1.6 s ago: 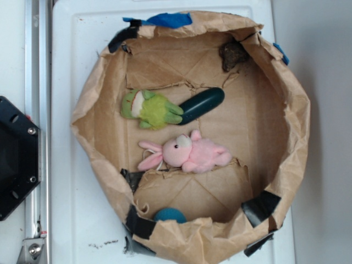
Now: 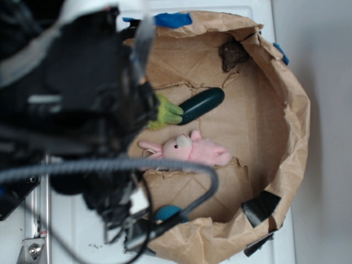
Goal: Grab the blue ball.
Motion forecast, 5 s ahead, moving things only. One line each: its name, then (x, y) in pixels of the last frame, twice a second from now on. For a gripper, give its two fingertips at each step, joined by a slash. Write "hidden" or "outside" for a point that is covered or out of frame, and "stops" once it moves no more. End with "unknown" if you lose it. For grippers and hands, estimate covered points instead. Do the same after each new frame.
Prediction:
black robot gripper: (74, 137)/(113, 190) (104, 107)/(138, 168) (99, 107)/(135, 168) (137, 106)/(199, 146) (158, 130)/(223, 161) (152, 155)/(210, 182) (152, 158)/(203, 182) (153, 162)/(198, 184) (153, 176)/(196, 195) (153, 189)/(195, 206) (153, 202)/(194, 218)

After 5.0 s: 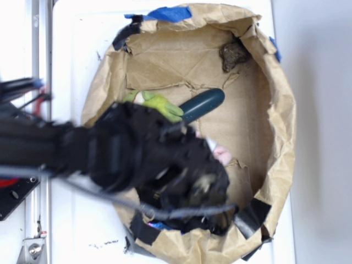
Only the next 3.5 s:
blue ball: hidden hidden hidden (176, 201) (178, 165) (163, 143) (150, 162) (158, 159)
pink plush bunny: (188, 153) hidden hidden hidden (196, 150) stops
black robot gripper: (153, 202)/(194, 218) (156, 209)/(193, 222) (158, 209)/(188, 220) (162, 193)/(191, 206) (163, 156)/(194, 172) (148, 134)/(179, 153) (138, 147)/(161, 178) (146, 144)/(171, 175)

